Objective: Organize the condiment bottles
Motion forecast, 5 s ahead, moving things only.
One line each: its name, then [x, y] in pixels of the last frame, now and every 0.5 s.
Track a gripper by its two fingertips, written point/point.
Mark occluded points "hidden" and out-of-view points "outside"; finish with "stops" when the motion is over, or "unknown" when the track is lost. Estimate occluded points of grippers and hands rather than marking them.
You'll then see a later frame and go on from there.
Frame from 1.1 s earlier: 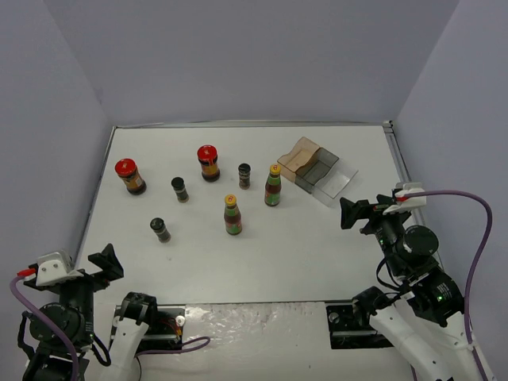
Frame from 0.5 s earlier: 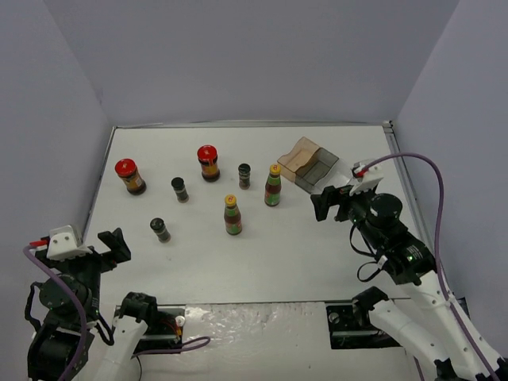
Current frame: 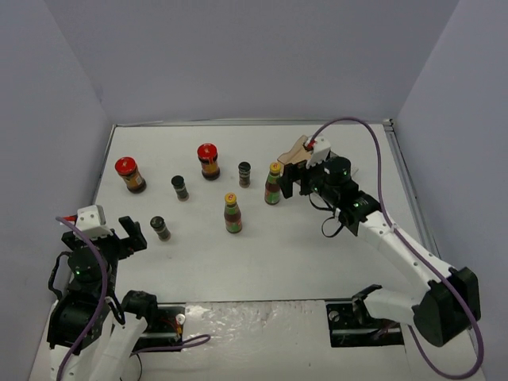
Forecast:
yellow-capped sauce bottle: [273, 186] [273, 186] [271, 187] [284, 162] [303, 143] [312, 135] [309, 136] [309, 140] stops
robot's right gripper: [277, 182]/[301, 171] [262, 180]/[283, 168] [264, 181]/[272, 176] [276, 158]/[284, 153] [307, 124]/[316, 121] [306, 121]/[314, 119] [303, 132]/[312, 129] [299, 131]/[319, 126] [307, 121]/[333, 113] [254, 203]/[271, 180] [230, 224]/[243, 202]

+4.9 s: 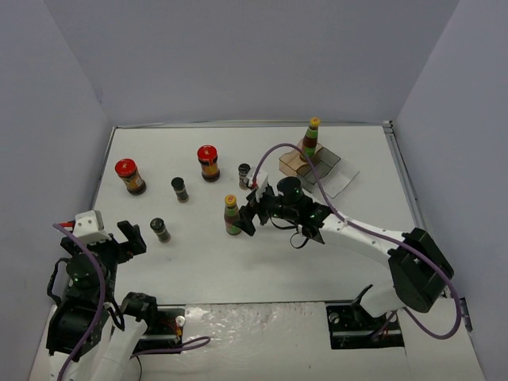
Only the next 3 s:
yellow-capped sauce bottle: [233, 215] [233, 215] [234, 213] [251, 195] [296, 148] stops
robot's right gripper: [232, 223]/[245, 200] [224, 224]/[236, 203] [224, 216]/[230, 206] [238, 200]/[245, 192] [288, 141]/[299, 136] [289, 138]/[299, 135] [285, 149]/[299, 145]

